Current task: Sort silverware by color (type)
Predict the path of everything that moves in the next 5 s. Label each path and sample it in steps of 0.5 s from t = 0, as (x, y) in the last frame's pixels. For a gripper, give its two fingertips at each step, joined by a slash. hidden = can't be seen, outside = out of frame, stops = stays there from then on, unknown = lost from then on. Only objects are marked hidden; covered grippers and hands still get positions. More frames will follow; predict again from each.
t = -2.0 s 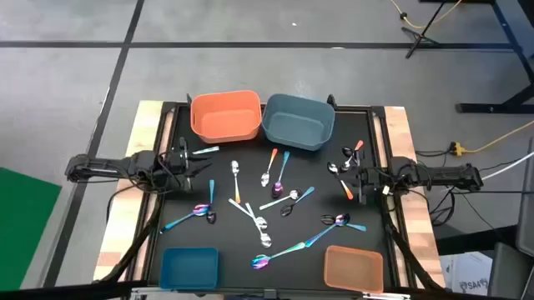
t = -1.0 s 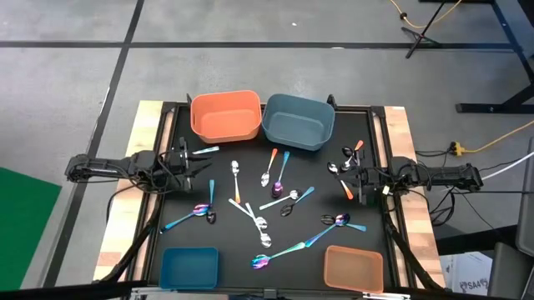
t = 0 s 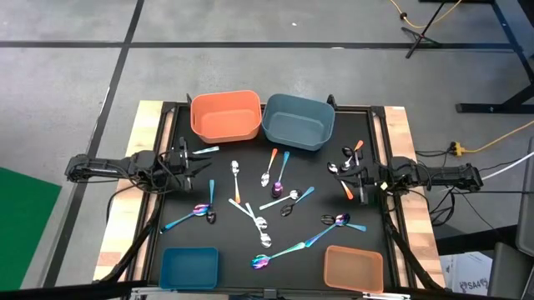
robot's right gripper: (334, 179)/(334, 178) (336, 183)/(334, 172) (343, 178)/(339, 165) (345, 158)/(347, 146) (350, 145)/(356, 136) (356, 145)/(366, 139) (355, 152)/(364, 146) (356, 161)/(364, 153) (355, 167)/(364, 161) (354, 169)/(363, 163) (356, 168)/(360, 165)

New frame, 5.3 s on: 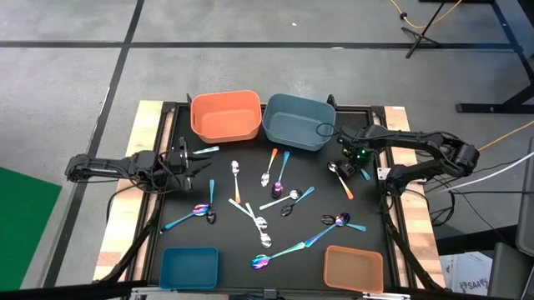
black spoon with teal handle: (357, 163) (358, 164) (359, 163) (360, 153) (355, 126) (311, 123) (296, 121) stops
robot's left gripper: (212, 159)/(212, 164) (212, 159)/(212, 164) (212, 159)/(212, 164) (212, 159)/(212, 164) (212, 159)/(212, 164) (212, 159)/(212, 164) (212, 159)/(212, 164) (212, 159)/(212, 163) (206, 146)/(207, 150) (202, 137)/(206, 145) (198, 129)/(202, 137)
robot's right gripper: (357, 167)/(359, 166) (358, 167)/(358, 167) (362, 166)/(362, 166) (362, 156)/(362, 156) (358, 128)/(358, 128) (336, 113)/(336, 113) (333, 116)/(333, 116) stops

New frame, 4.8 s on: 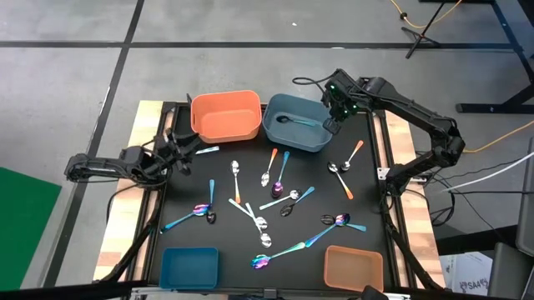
robot's left gripper: (200, 134)/(203, 142) (199, 125)/(205, 133) (194, 138)/(200, 145) (192, 141)/(197, 148) (192, 146)/(198, 153) (191, 150)/(196, 157) (194, 148)/(199, 155) (194, 148)/(200, 154) (190, 150)/(196, 157) stops

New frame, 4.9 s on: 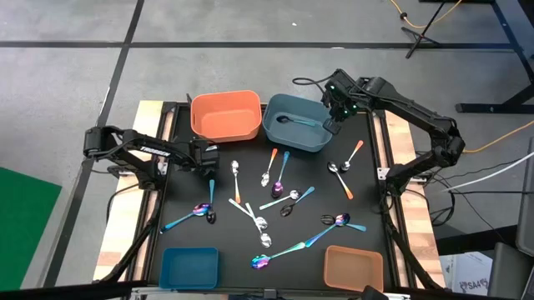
silver spoon: (194, 153) (194, 154) (195, 155) (197, 156) (199, 157) (207, 165) (217, 169) (229, 165) (242, 141) (233, 118) (227, 112)
robot's left gripper: (189, 149)/(196, 155) (188, 151)/(195, 156) (191, 153)/(194, 155) (193, 153)/(193, 154) (198, 158)/(199, 159) (207, 168)/(208, 169) (216, 170)/(217, 171) (230, 164)/(230, 165) (239, 140)/(239, 141) (230, 118)/(230, 119) (226, 113)/(226, 114)

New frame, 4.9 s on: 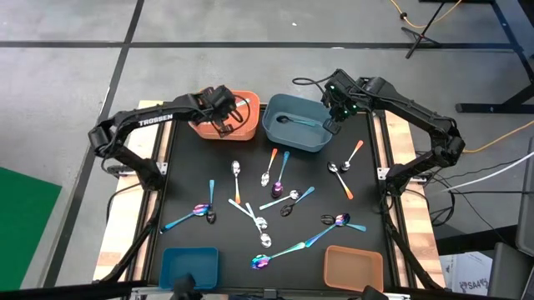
silver spoon: (227, 110) (228, 119) (229, 123) stops
robot's left gripper: (225, 112)/(225, 113) (228, 120)/(228, 121) (228, 122)/(228, 123) (228, 121)/(229, 124) (229, 119)/(230, 123) (236, 118)/(237, 123) (246, 132)/(247, 137) (251, 147)/(251, 152) stops
robot's right gripper: (331, 115)/(331, 115) (331, 115)/(331, 115) (331, 115)/(331, 115) (331, 115)/(331, 115) (332, 115)/(332, 115) (335, 121)/(335, 121) (326, 137)/(326, 137) (328, 171)/(328, 171) (338, 183)/(338, 183) stops

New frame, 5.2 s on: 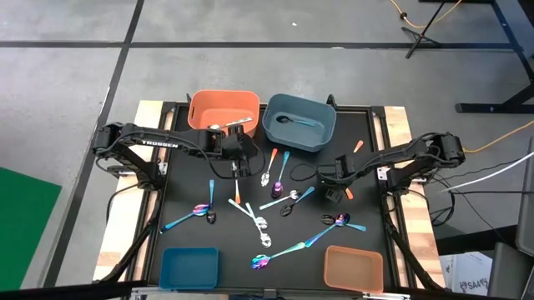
silver spoon with orange handle: (340, 180) (340, 180) (342, 180) (343, 180) (341, 182) (338, 184) (337, 196) (348, 221) (361, 242) (363, 257) (365, 272)
robot's right gripper: (339, 183)/(339, 183) (338, 183)/(340, 181) (337, 179)/(340, 174) (340, 181)/(343, 177) (340, 179)/(340, 179) (332, 181)/(332, 181) (333, 196)/(333, 196) (349, 224)/(349, 224) (362, 243)/(362, 243) (362, 270)/(362, 270) (364, 273)/(364, 273)

